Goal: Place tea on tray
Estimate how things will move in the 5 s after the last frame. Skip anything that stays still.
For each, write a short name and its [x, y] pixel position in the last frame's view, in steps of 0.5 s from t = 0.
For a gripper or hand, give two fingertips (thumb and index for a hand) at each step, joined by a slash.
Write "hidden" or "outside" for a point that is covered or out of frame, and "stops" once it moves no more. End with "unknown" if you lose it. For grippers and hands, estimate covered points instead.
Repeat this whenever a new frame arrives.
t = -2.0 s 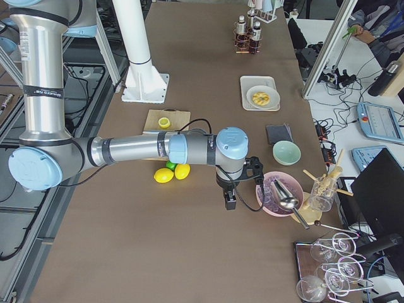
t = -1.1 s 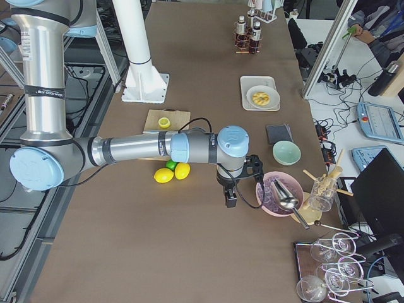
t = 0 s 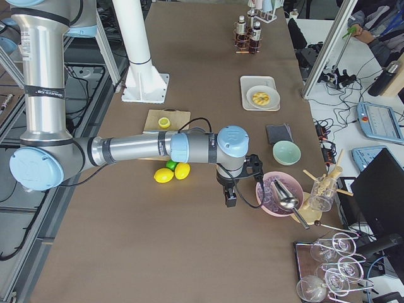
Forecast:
dark tea bottle with white cap: [241, 32] [241, 32] [241, 32] [241, 32] [241, 32] [241, 32] [241, 32] [241, 32] [242, 29] [242, 25] [241, 23]
robot's left gripper: outside outside outside outside [232, 6]/[233, 10] [238, 11]/[239, 17] [240, 16]/[240, 21] [239, 18]/[240, 23] [240, 20]/[240, 22] [240, 18]/[241, 20] [243, 1]/[243, 4]
robot's right gripper: [223, 181]/[228, 203] [224, 178]/[229, 200] [224, 175]/[230, 196] [224, 172]/[231, 193] [224, 172]/[231, 192] [223, 173]/[230, 193] stops

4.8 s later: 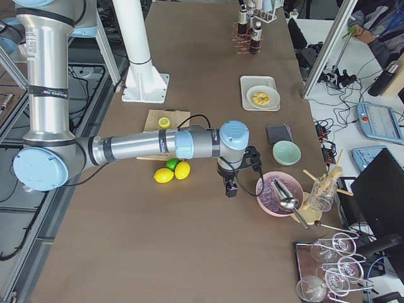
dark tea bottle with white cap: [242, 22] [238, 23] [234, 24] [223, 51] [217, 64] [212, 73] [209, 79] stops
robot's left gripper: [242, 10]/[242, 12] outside [235, 6]/[235, 9] [224, 36]/[224, 40] [214, 57]/[214, 60] [211, 64]/[211, 68] [211, 65]/[211, 68] [211, 63]/[211, 68] [219, 50]/[218, 56] [231, 33]/[229, 39] [235, 24]/[232, 29]
robot's right gripper: [222, 173]/[228, 194] [220, 174]/[226, 195] [218, 175]/[224, 195] [219, 175]/[225, 195] [219, 175]/[225, 195] [218, 176]/[224, 196] [218, 176]/[224, 196] [224, 163]/[230, 183] [232, 119]/[236, 137] [225, 72]/[224, 87] [213, 55]/[210, 68]

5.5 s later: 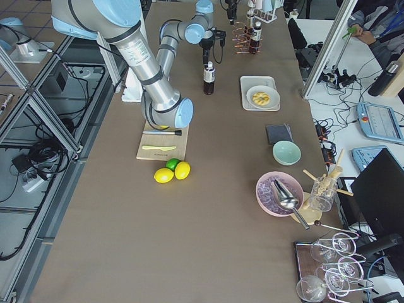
dark tea bottle with white cap: [209, 79] [210, 78] [211, 77] [218, 75] [237, 72] [256, 69] [258, 69] stops
hand on the left: [352, 28]/[350, 33] [352, 28]/[350, 33] [352, 28]/[350, 33] [352, 28]/[350, 33] [352, 28]/[350, 33] [352, 28]/[350, 33] [358, 20]/[356, 25] [365, 12]/[363, 16] [372, 3]/[369, 7] outside outside
robot's left gripper: [233, 21]/[230, 26] [233, 21]/[230, 26] [233, 22]/[230, 27] [230, 20]/[228, 24] [220, 13]/[217, 18] [219, 11]/[216, 16] [219, 10]/[217, 15] [220, 11]/[217, 16] [220, 9]/[217, 14] outside outside
robot's right gripper: [208, 57]/[206, 68] [208, 63]/[207, 70] [209, 65]/[209, 69] [216, 60]/[216, 64] [240, 54]/[240, 57] [257, 54]/[257, 58] [260, 58]/[260, 61] [260, 52]/[260, 60] [252, 62]/[254, 73] [239, 104]/[245, 117] [224, 157]/[232, 175]

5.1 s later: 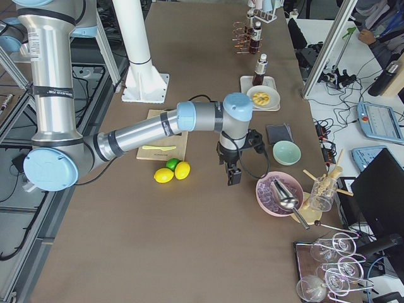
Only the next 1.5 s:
robot's right gripper: [222, 164]/[230, 183] [206, 191]/[214, 213] stops

